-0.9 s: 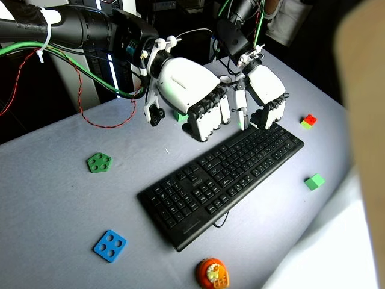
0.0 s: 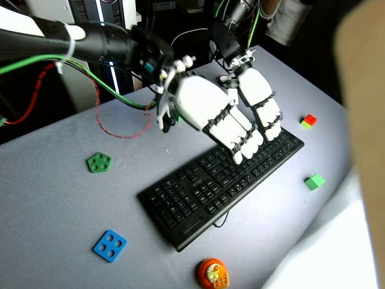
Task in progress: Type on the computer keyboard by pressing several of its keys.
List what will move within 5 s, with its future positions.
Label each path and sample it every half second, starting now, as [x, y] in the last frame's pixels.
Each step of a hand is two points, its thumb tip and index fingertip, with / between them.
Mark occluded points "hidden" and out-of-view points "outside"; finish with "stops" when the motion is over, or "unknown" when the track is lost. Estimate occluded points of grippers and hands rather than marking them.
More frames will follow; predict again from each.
left white robot hand: [236, 125]/[260, 143] [236, 129]/[254, 143] [237, 132]/[253, 148] [242, 132]/[259, 149] [243, 132]/[258, 150] [243, 132]/[256, 151] [242, 131]/[254, 150] [242, 131]/[252, 149] [221, 129]/[236, 154] [224, 126]/[239, 149] [223, 127]/[238, 149]
right white robot hand: [236, 119]/[269, 140] [226, 118]/[259, 141] [229, 122]/[261, 146] [235, 120]/[262, 146] [236, 121]/[264, 146] [238, 123]/[265, 146] [240, 125]/[266, 146] [241, 128]/[267, 146] [243, 136]/[273, 151] [245, 138]/[277, 152] [242, 137]/[282, 150]

